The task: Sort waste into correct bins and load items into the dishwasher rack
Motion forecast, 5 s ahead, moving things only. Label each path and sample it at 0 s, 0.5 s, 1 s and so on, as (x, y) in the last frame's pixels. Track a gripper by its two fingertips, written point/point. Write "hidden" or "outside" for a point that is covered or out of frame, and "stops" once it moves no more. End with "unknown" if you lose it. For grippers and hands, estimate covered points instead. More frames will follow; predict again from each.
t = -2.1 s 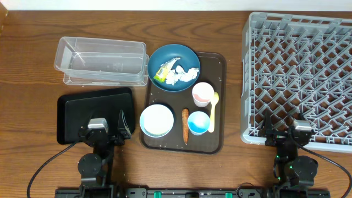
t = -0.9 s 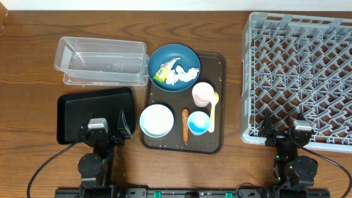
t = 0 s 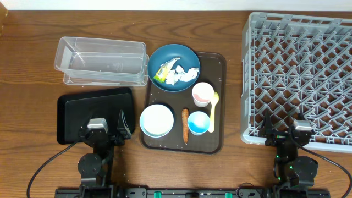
crumpled white tissue: (172, 78) (172, 78) (172, 78) (172, 78) hidden hidden hidden hidden hidden hidden (130, 71)
robot's left gripper: (95, 113)/(122, 111) (92, 108)/(120, 106) (96, 100)/(124, 97) (103, 81)/(130, 79) (151, 63)/(174, 70) (167, 76)/(184, 82) (175, 79)/(176, 79) (155, 49)/(156, 49) (113, 49)/(129, 49) (152, 42)/(168, 46) (170, 57)/(184, 62)
robot's right gripper: (267, 111)/(298, 113) (277, 101)/(310, 106) (275, 86)/(308, 90) (270, 84)/(302, 86) stops

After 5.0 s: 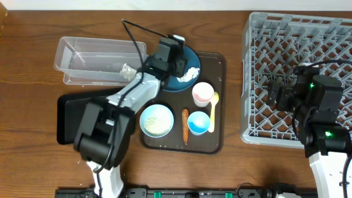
crumpled white tissue: (187, 74) (187, 74) (184, 71) (168, 69) (134, 68) (114, 69) stops
pink cup: (203, 95) (203, 95) (203, 95) (203, 95) (203, 95) (203, 95) (203, 95) (203, 95) (203, 95) (200, 79) (197, 57)
robot's left gripper: (170, 56)/(184, 61) (170, 64)/(182, 68) (173, 63)/(173, 64) (168, 49)/(168, 49) (118, 43)/(118, 43) (105, 48)/(121, 48) (136, 50)/(153, 51) (182, 75)/(198, 80) (196, 91)/(201, 93) (193, 72)/(194, 72) (184, 49)/(184, 49)
robot's right gripper: (269, 84)/(301, 86) (269, 84)/(301, 86) (269, 84)/(301, 86) (269, 84)/(301, 86) (269, 84)/(301, 86) (269, 84)/(301, 86) (269, 84)/(301, 86) (269, 84)/(301, 86) (269, 84)/(301, 86) (271, 81)/(303, 83) (233, 73)/(250, 62)

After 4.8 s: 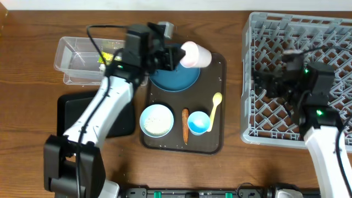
pink cup: (195, 55) (201, 61) (208, 67) (209, 67) (216, 68) (222, 69) hidden hidden hidden hidden (350, 115)
robot's left gripper: (184, 51)/(185, 51) (191, 57)/(192, 57) (199, 64)/(199, 64) (200, 65)/(201, 65) (189, 70)/(195, 69) (144, 74)/(156, 74) (133, 72)/(145, 72) stops
robot's right gripper: (251, 72)/(277, 70) (220, 82)/(226, 63) (210, 84)/(215, 63) (208, 79)/(211, 65) (209, 78)/(214, 69) (244, 71)/(258, 70) (321, 78)/(340, 86) outside outside outside (348, 90)/outside

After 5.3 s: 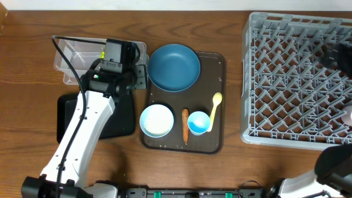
light blue cup: (199, 123) (199, 123) (198, 121) (194, 107) (182, 54) (185, 53) (185, 57) (185, 59) (225, 58) (294, 57) (349, 84)
robot's left gripper: (132, 75)/(145, 74) (163, 93)/(175, 95) (182, 117)/(193, 120) (186, 104)/(186, 104) (166, 43)/(167, 43) (180, 54)/(180, 54) (180, 56)/(180, 56) (180, 56)/(180, 57) (154, 69)/(167, 65) (120, 74)/(139, 70) (117, 75)/(136, 71)
robot's right gripper: (314, 57)/(342, 68) (269, 56)/(295, 60) (267, 57)/(294, 59) (271, 57)/(299, 60) (258, 50)/(281, 49) (208, 70)/(212, 47) (191, 73)/(189, 51) (190, 70)/(189, 53) (210, 63)/(220, 54) (293, 60)/(312, 62) (349, 77)/outside

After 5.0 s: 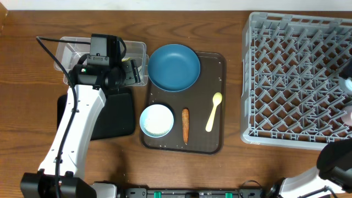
light blue cup: (349, 84) (342, 92) (339, 98) stops
dark blue plate: (174, 68) (174, 68) (174, 68) (174, 68) (174, 68) (174, 68) (194, 53) (247, 13) (323, 13) hidden hidden
robot's left gripper: (117, 75)/(136, 71) (117, 75)/(136, 71) (117, 75)/(136, 71) (117, 76)/(136, 73) (113, 85)/(133, 81) stops
robot's right gripper: (349, 77)/outside (341, 86)/outside (334, 86)/outside (325, 53)/(351, 64) (235, 39)/(256, 36) (192, 64)/(205, 61) (202, 64)/(202, 64) (293, 2)/(293, 2) outside outside outside

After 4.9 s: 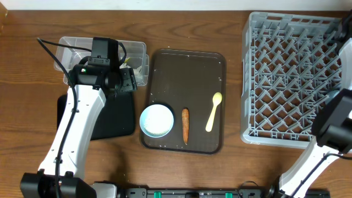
robot's right gripper: outside outside (343, 41)/outside (296, 24)/(324, 20) (220, 67)/(238, 65) (204, 100)/(221, 99) (206, 98)/(222, 99) (206, 100)/(222, 101) (211, 100)/(220, 100) (212, 100)/(219, 100) (210, 96)/(217, 96)

